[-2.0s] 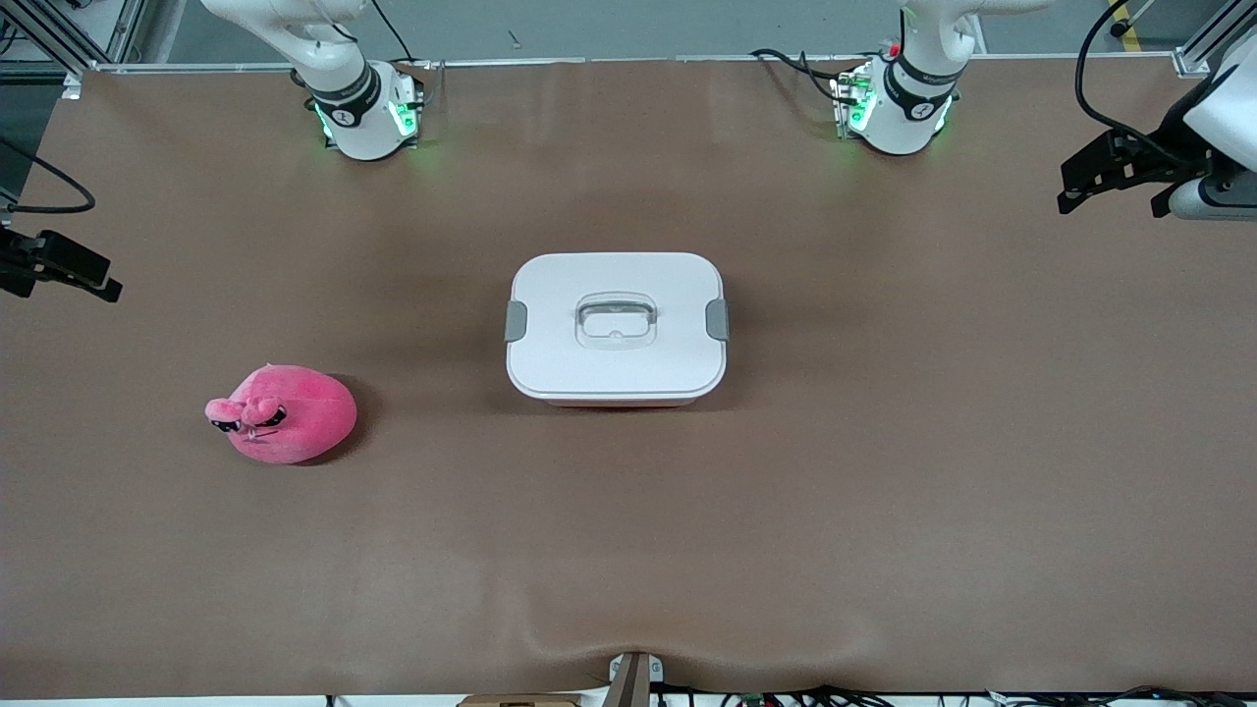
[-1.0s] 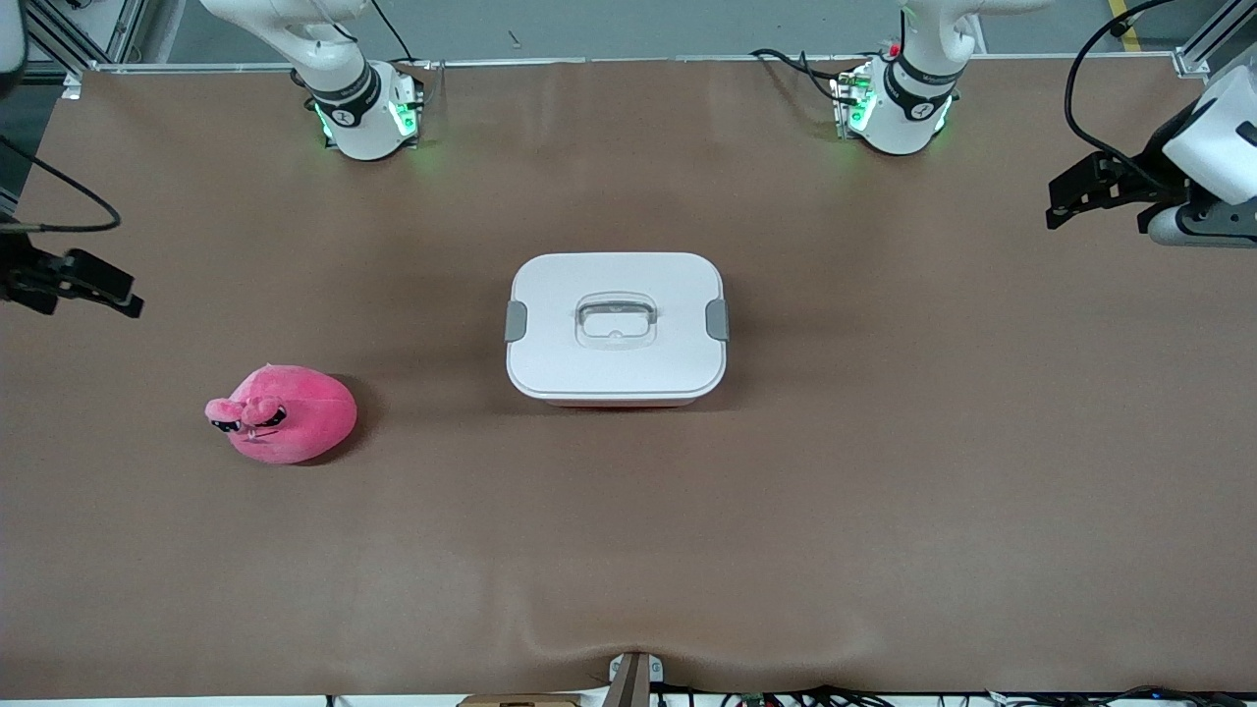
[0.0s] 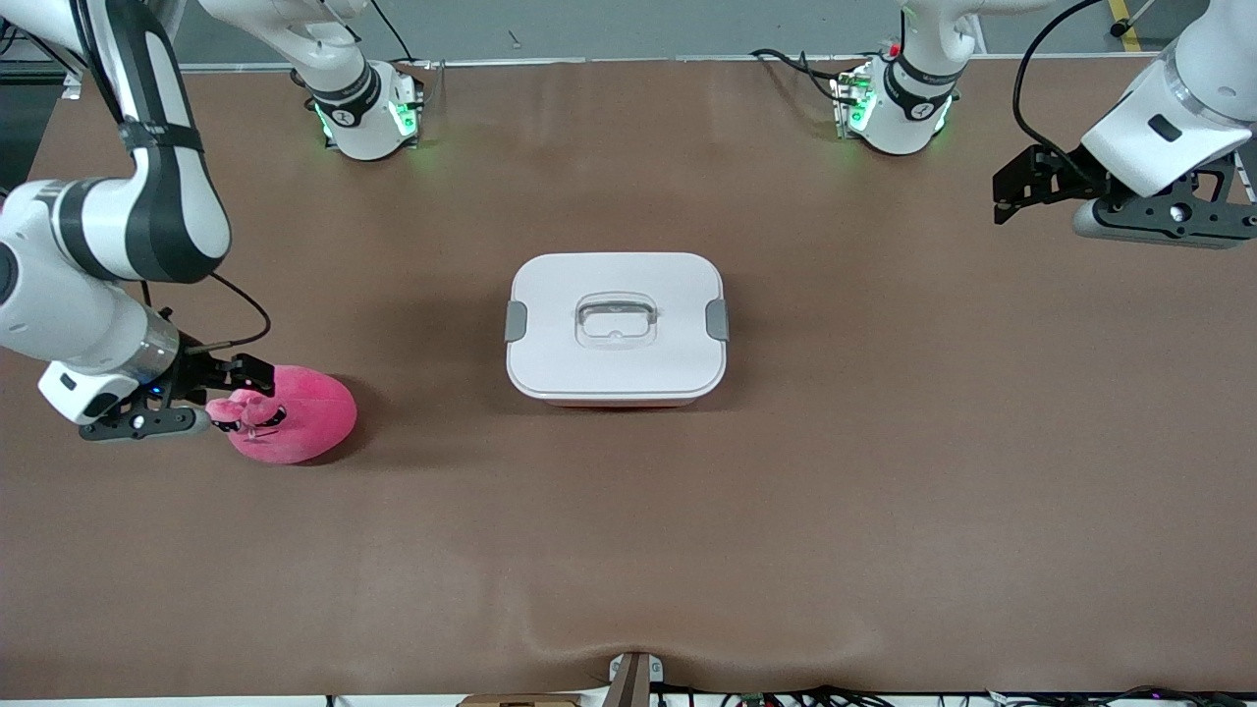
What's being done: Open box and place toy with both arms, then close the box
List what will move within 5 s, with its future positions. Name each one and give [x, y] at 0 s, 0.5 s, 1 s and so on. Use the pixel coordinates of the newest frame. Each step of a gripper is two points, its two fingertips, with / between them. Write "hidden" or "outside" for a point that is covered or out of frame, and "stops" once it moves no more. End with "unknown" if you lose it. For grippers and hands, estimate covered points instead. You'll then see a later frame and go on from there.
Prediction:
pink plush toy: [285, 414] [285, 414] [287, 414] [287, 414] [294, 411] [282, 391] [269, 365] [252, 340] [242, 334] [245, 329] [252, 325]
robot's left gripper: [998, 218]/[1083, 227] [951, 219]/[1032, 225] [887, 236]/[962, 229] [813, 233]/[880, 207] [749, 238]/[805, 198] [681, 274]/[716, 224] [641, 294]/[658, 246] [624, 327]/[628, 286] [618, 330]/[619, 292] [619, 325]/[620, 303] [618, 319]/[618, 312]
robot's right gripper: [207, 397]/[270, 390] [234, 413]/[285, 407] [261, 412]/[267, 411] [261, 412]/[266, 412] [252, 403]/[257, 402] [231, 377]/[236, 377] [209, 346]/[213, 346] [191, 315]/[195, 315] [187, 307]/[191, 306] [188, 303]/[191, 302] [195, 299]/[198, 298]

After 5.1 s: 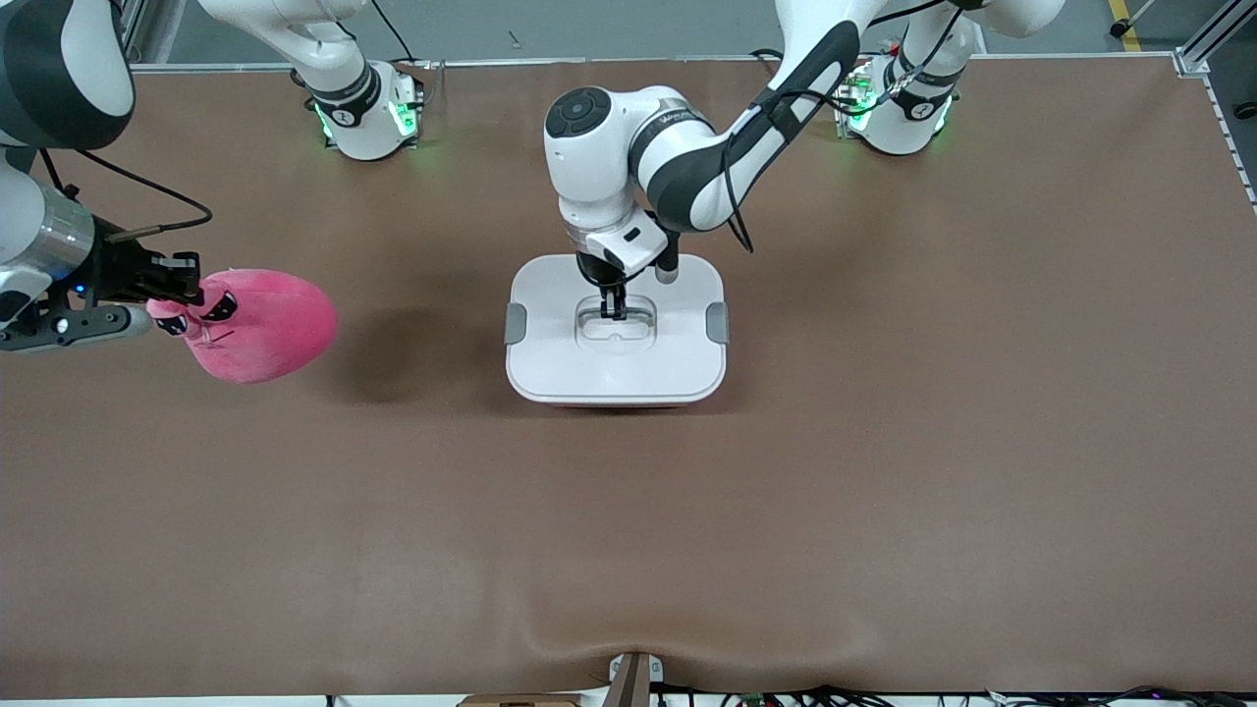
pink plush toy: [253, 324] [273, 322] [290, 329] [332, 344] [440, 333] [516, 317] [543, 308] [572, 302] [568, 326] [559, 325] [557, 325]
white box lid with grey handle: [617, 328] [616, 328] [629, 315] [679, 295] [784, 275] [891, 295] [929, 309] [936, 322] [935, 340] [935, 361] [932, 378]
robot's left gripper: [618, 317]/[618, 313] [617, 317]/[617, 313] [610, 287]/[611, 283] [680, 281]/[681, 277] [801, 269]/[803, 264] [911, 298]/[912, 292] [950, 315]/[953, 310] [963, 331]/[965, 326] [953, 350]/[955, 346] [958, 372]/[960, 367] [958, 387]/[960, 383]
robot's right gripper: [197, 298]/[201, 298] [216, 296]/[220, 295] [227, 294]/[231, 293] [288, 307]/[291, 306] [408, 307]/[412, 305] [488, 282]/[490, 280] [538, 264]/[539, 261] [557, 267]/[557, 264] [557, 274]/[557, 271] [545, 284]/[545, 281] [538, 290]/[538, 285]

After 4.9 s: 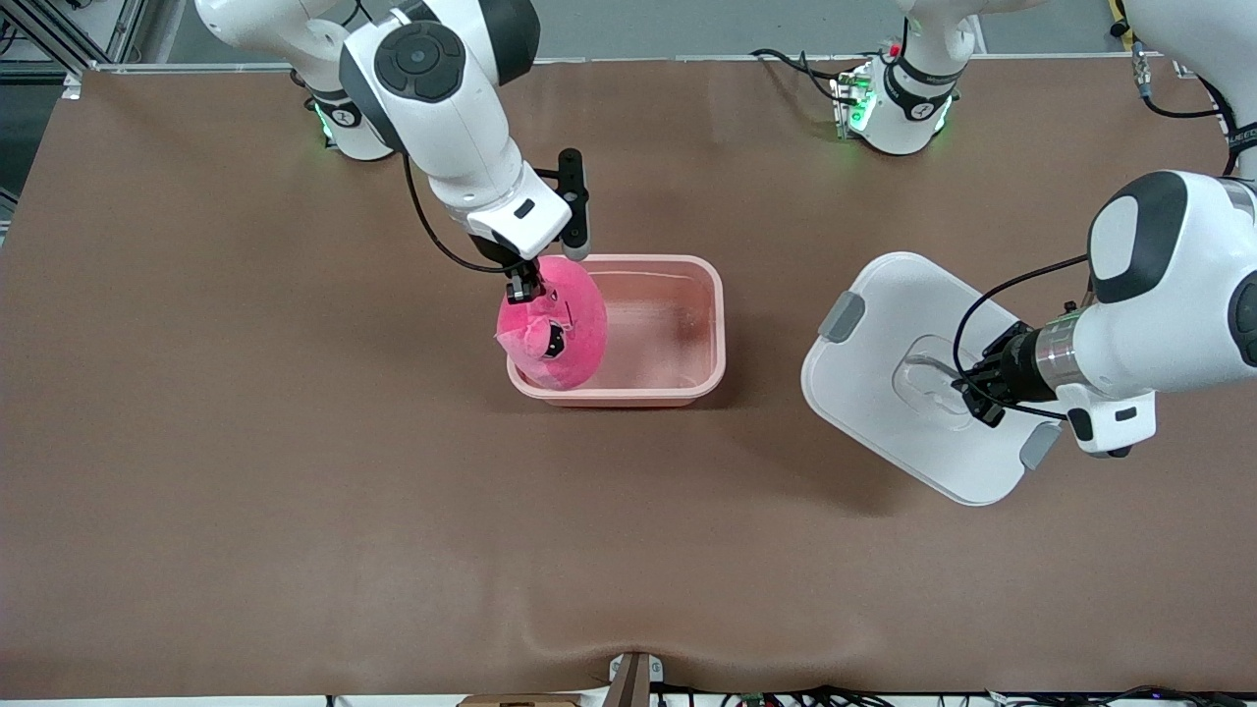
pink plush toy: [552, 324] [584, 328] [616, 331] [642, 334] [642, 334] [642, 334] [642, 334] [642, 334] hidden hidden hidden
white box lid with grey handle: [935, 379] [918, 376] [901, 372] [886, 369] [882, 368] [886, 371] [869, 378] [786, 362] [704, 340] [655, 327] [632, 325]
robot's left gripper: [959, 387]/[961, 382] [953, 388]/[955, 384] [937, 384]/[939, 379] [904, 374]/[906, 369] [905, 374]/[907, 369] [914, 376]/[915, 371] [907, 385]/[908, 380] [806, 355]/[807, 350] [706, 329]/[706, 325] [658, 308]/[657, 304] [633, 306]/[633, 302]
robot's right gripper: [538, 289]/[538, 286] [536, 304]/[534, 272] [499, 329]/[499, 267] [388, 352]/[409, 287] [315, 358]/[355, 299] [232, 319]/[297, 281] [73, 296]/[152, 279] [50, 262]/[127, 263] stops

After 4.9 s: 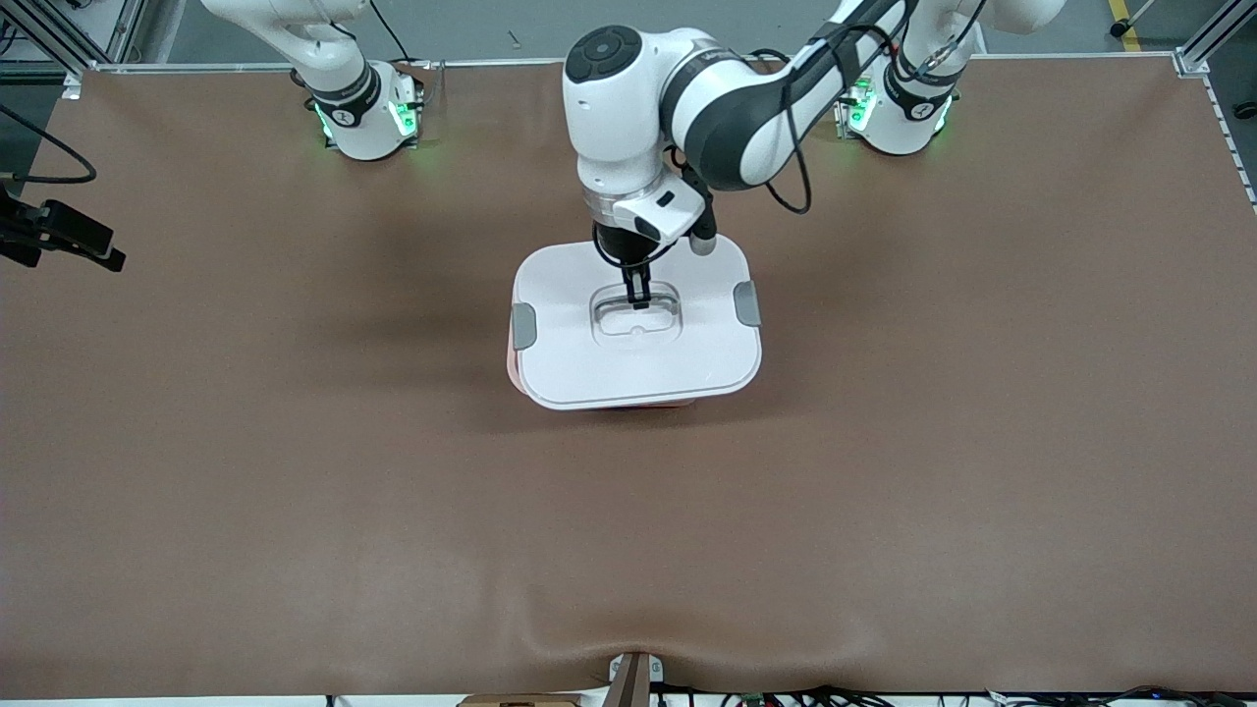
robot's left gripper: [639, 306]/[639, 302] [622, 310]/[622, 307] stops
robot's right gripper: [43, 261]/[121, 265] [43, 261]/[120, 264] [42, 261]/[120, 264] [40, 260]/[117, 264] [41, 261]/[119, 264] [38, 260]/[116, 264] [36, 260]/[115, 264] [35, 260]/[113, 264] [29, 255]/[108, 259] [18, 240]/[100, 241] [18, 241]/[100, 240]

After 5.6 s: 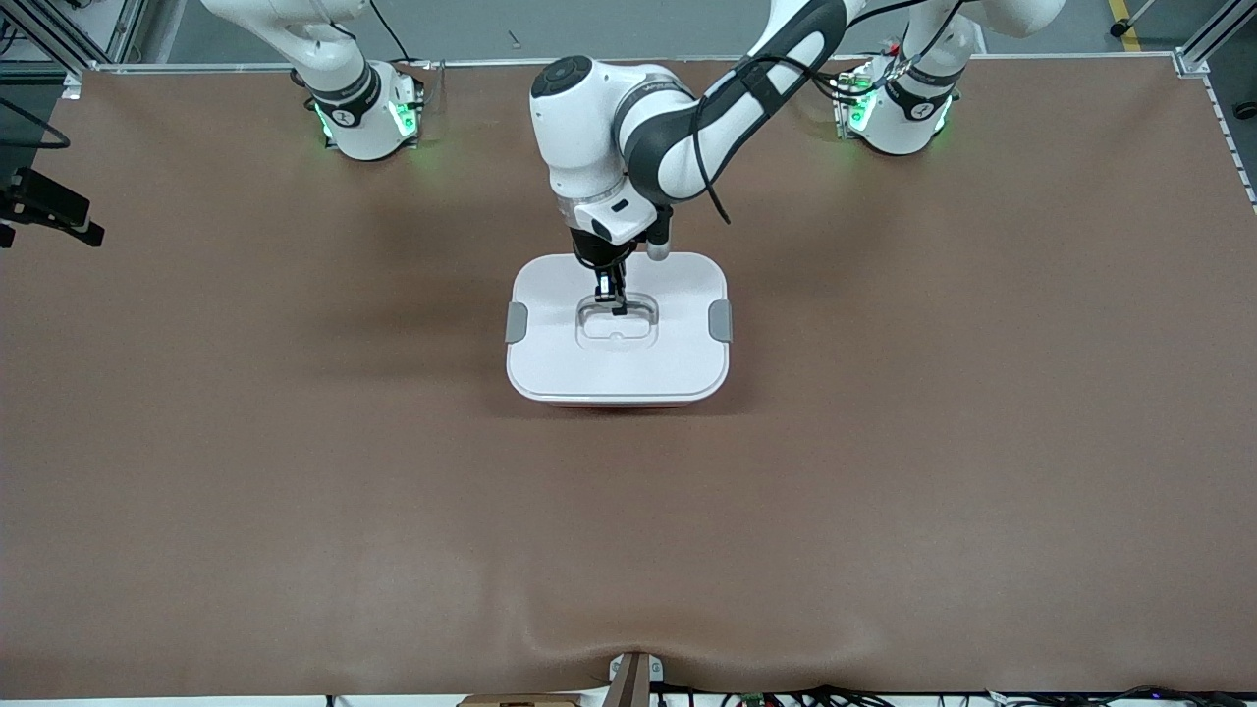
robot's left gripper: [619, 312]/[619, 309] [619, 313]/[619, 309] [617, 312]/[618, 309] [618, 311]/[619, 308] [620, 311]/[620, 308] [623, 322]/[625, 302] [659, 311]/[661, 260] [796, 353]/[822, 295] [923, 366]/[976, 321] [1005, 321]/[1081, 300] [1058, 279]/[1144, 270]

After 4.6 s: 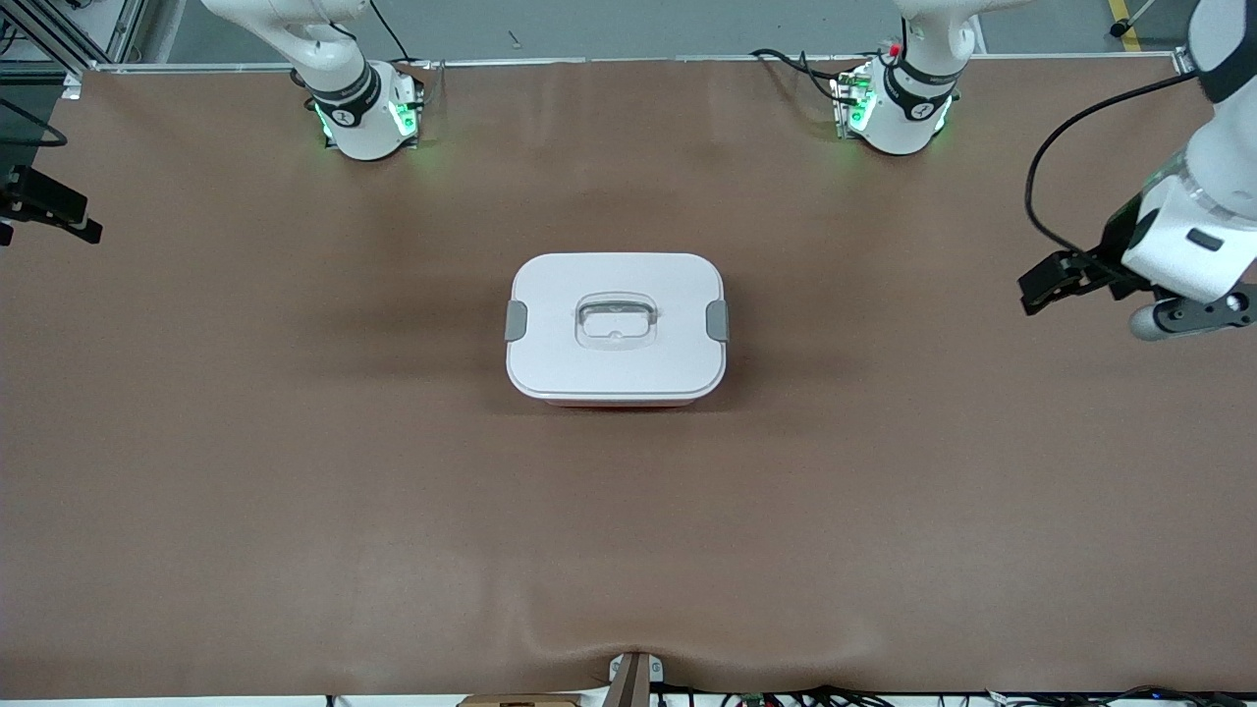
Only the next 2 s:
robot's left gripper: [1027, 309]/[1108, 294] [1056, 266]/[1144, 258] [1045, 213]/[1131, 206] [1043, 201]/[1129, 194] [1031, 203]/[1117, 206]

